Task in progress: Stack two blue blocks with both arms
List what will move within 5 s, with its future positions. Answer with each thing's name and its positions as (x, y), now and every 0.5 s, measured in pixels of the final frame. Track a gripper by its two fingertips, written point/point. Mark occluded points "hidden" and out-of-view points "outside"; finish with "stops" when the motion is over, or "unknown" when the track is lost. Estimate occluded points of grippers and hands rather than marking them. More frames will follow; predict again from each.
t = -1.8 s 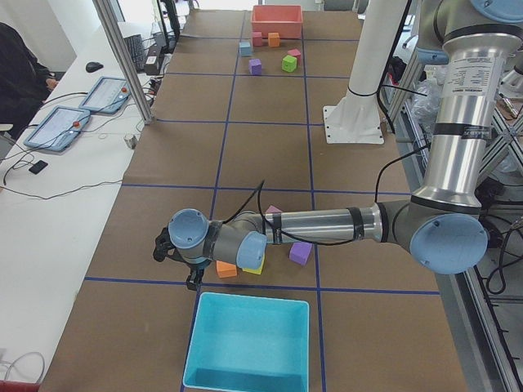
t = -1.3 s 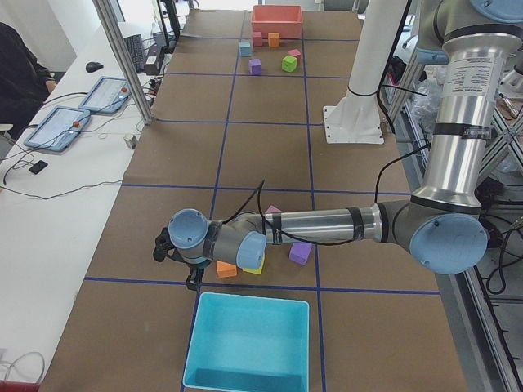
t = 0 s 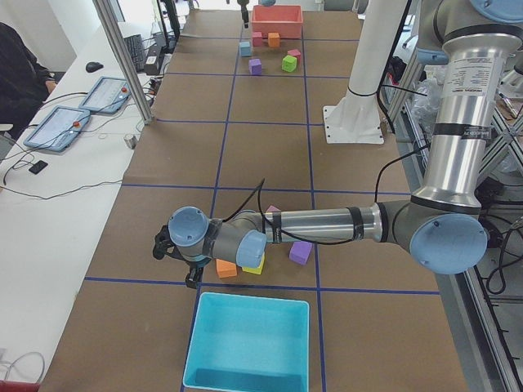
robot's left gripper: (197, 280)/(207, 252) (195, 271)/(206, 243) (198, 267)/(209, 239) (201, 263)/(212, 235) (203, 260)/(214, 233) stops
robot's right gripper: (246, 27)/(243, 19) (243, 32)/(240, 24) (240, 38)/(238, 31) (241, 44)/(239, 37) (244, 47)/(241, 40) (246, 49)/(243, 42) (248, 50)/(245, 43) (248, 51)/(245, 44) (247, 52)/(243, 45) stops

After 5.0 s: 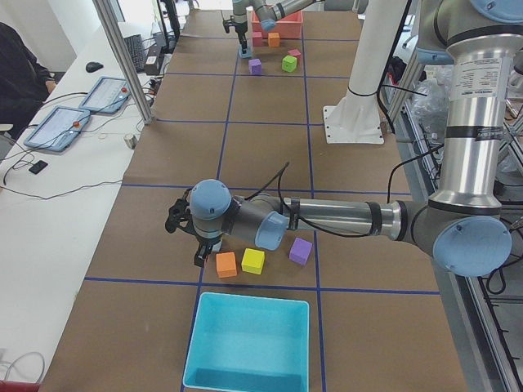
light blue block: (245, 51) (242, 51) (237, 51) (231, 52) (240, 71) (250, 92) (259, 110) (259, 114) stops
robot's left gripper: (203, 259)/(215, 232) (203, 259)/(215, 232) (204, 259)/(215, 232) (203, 259)/(215, 232) (204, 259)/(215, 231) (203, 257)/(215, 230) (203, 257)/(215, 230) (203, 257)/(215, 230) (203, 257)/(215, 230) (202, 256)/(214, 229) (196, 248)/(206, 221)
robot's right gripper: (244, 52)/(241, 48) (242, 52)/(239, 48) (230, 45)/(228, 41) (228, 53)/(228, 49) (243, 82)/(244, 77) (255, 102)/(256, 96) (257, 113)/(258, 108) (256, 118)/(257, 113) (257, 120)/(259, 112) (249, 113)/(251, 103) (219, 66)/(220, 57)

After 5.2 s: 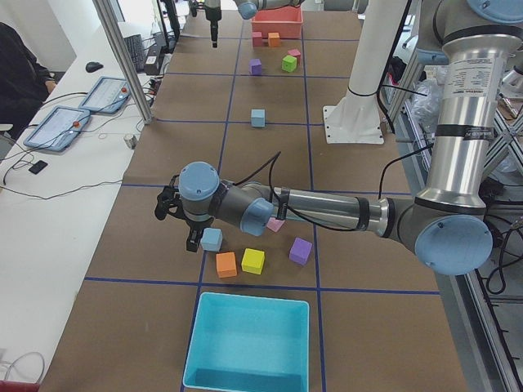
light blue block: (212, 239) (212, 239) (212, 239) (212, 239) (212, 239) (212, 239) (212, 239) (212, 239) (212, 240) (212, 229) (212, 192)
robot's left gripper: (195, 245)/(204, 218) (191, 231)/(198, 207) (194, 232)/(200, 210) (198, 243)/(205, 221) (204, 244)/(211, 223) (205, 247)/(212, 227) (205, 251)/(213, 231) (206, 251)/(213, 232) (207, 249)/(213, 236) (207, 247)/(212, 234) (208, 211)/(212, 199)
robot's right gripper: (216, 49)/(216, 40) (218, 6)/outside outside outside outside outside stops

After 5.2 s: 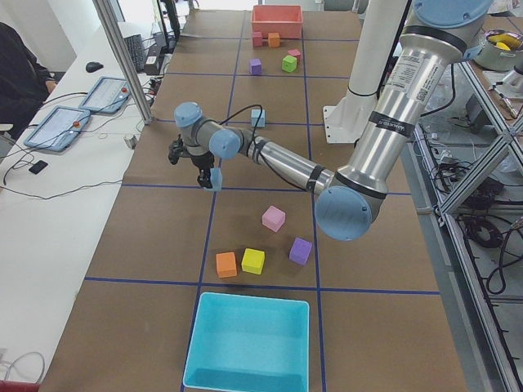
light blue block: (212, 179) (227, 152) (241, 125) (252, 104) (252, 103) (253, 103) (255, 104) (256, 105) stops
robot's left gripper: (210, 188)/(213, 176) (234, 142)/(233, 132) (252, 121)/(250, 112) (252, 111)/(250, 102) (249, 110)/(248, 101) (253, 112)/(252, 103) (253, 113)/(253, 104) stops

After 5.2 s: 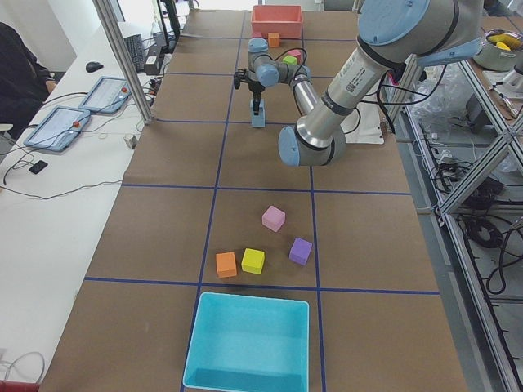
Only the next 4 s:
robot's left gripper: (256, 115)/(257, 105) (256, 108)/(258, 95) (239, 101)/(242, 86) (214, 138)/(222, 122) (210, 192)/(222, 174) (208, 221)/(220, 200) (197, 243)/(207, 217) (188, 251)/(197, 224) (185, 250)/(194, 223)

